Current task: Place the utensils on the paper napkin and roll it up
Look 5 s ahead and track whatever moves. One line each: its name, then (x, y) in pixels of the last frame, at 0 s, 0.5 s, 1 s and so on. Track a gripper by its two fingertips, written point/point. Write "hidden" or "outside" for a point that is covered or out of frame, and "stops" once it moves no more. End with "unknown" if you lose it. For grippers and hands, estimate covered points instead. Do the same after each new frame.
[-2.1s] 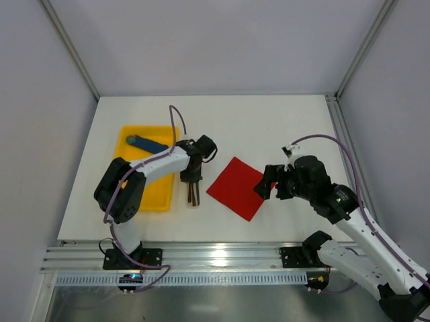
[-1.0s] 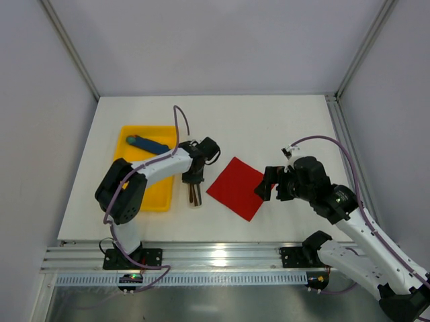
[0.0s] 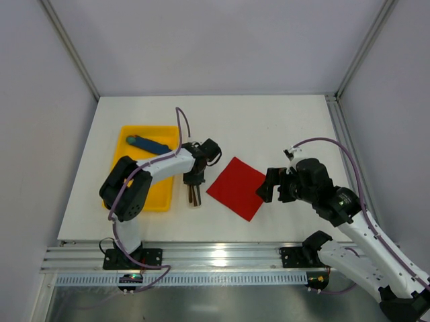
brown wooden spoon: (191, 184) (190, 184) (190, 184) (190, 184) (190, 184) (189, 184) (189, 184) (202, 173) (225, 166) (232, 170) (235, 174)
robot's left gripper: (189, 184)/(192, 184) (189, 178)/(193, 178) (190, 186)/(194, 186) (191, 187)/(195, 187) (192, 188)/(193, 188) (191, 186)/(192, 186) (193, 183)/(194, 183) (196, 177)/(197, 177) (226, 164)/(227, 164) (235, 171)/(236, 171) (237, 174)/(238, 173)
robot's right gripper: (257, 192)/(278, 189) (257, 192)/(278, 189) (258, 192)/(279, 190) (259, 193)/(280, 191) (259, 194)/(280, 191) (259, 194)/(280, 191) (260, 194)/(280, 191) (260, 194)/(281, 191) (261, 193)/(283, 190) (264, 192)/(286, 189) (265, 192)/(287, 189)

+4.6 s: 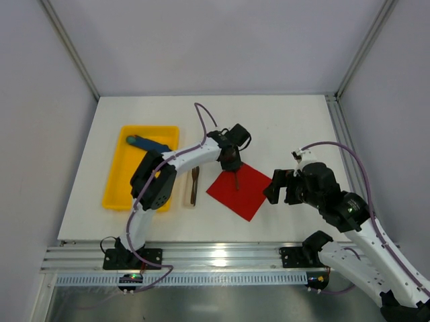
robot's left gripper: (235, 171)/(236, 171) (237, 176)/(238, 175) (236, 177)/(237, 176) (235, 178)/(238, 177) (227, 169)/(232, 169) (189, 181)/(193, 181) (193, 183)/(198, 183) (193, 184)/(198, 184) (191, 181)/(195, 181) (191, 185)/(195, 185) (191, 186)/(194, 186)

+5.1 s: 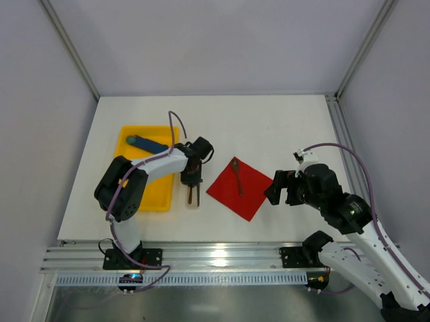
brown wooden fork: (191, 184) (203, 181) (215, 177) (227, 174) (234, 174) (236, 176) stops
robot's left gripper: (191, 185)/(192, 185) (189, 181)/(190, 181) (210, 167)/(210, 167) (228, 175)/(229, 175) (235, 175)/(236, 174) (237, 175)/(238, 174) (236, 175)/(239, 175) (220, 167)/(224, 167) (193, 179)/(197, 179) (194, 184)/(198, 184) (194, 186)/(197, 186)

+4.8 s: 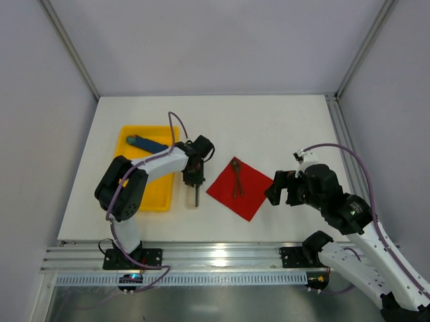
dark grey knife: (198, 185) (195, 185) (195, 185) (195, 185) (195, 185) (195, 185) (195, 185) (194, 185) (194, 185) (191, 183) (195, 176)

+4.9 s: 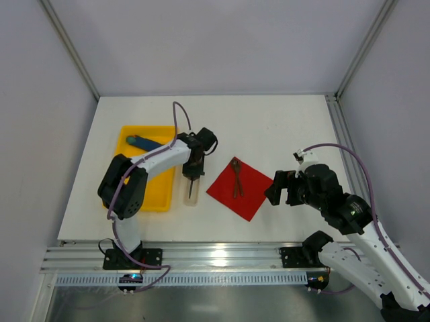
brown wooden fork: (236, 178) (236, 178) (236, 178) (236, 178) (236, 178) (235, 177) (235, 177) (234, 177) (231, 176) stops
dark grey knife: (192, 176) (215, 172) (235, 174) (237, 175) (238, 175) (238, 176) (238, 176) (236, 175) (234, 175) stops
robot's left gripper: (192, 179)/(193, 179) (207, 174)/(209, 174) (234, 176)/(235, 176) (236, 176)/(237, 176) (236, 176)/(240, 175) (223, 177)/(227, 176) (223, 183)/(226, 183) (225, 190)/(228, 190) (219, 185)/(222, 185) (217, 183)/(221, 183) (207, 162)/(214, 160)
robot's right gripper: (265, 192)/(287, 189) (265, 192)/(287, 189) (265, 193)/(287, 190) (265, 193)/(287, 190) (265, 193)/(287, 190) (257, 186)/(278, 186) (260, 193)/(274, 194) (257, 200)/(270, 202) (247, 206)/(260, 207) (241, 205)/(254, 204) (231, 210)/(243, 200)

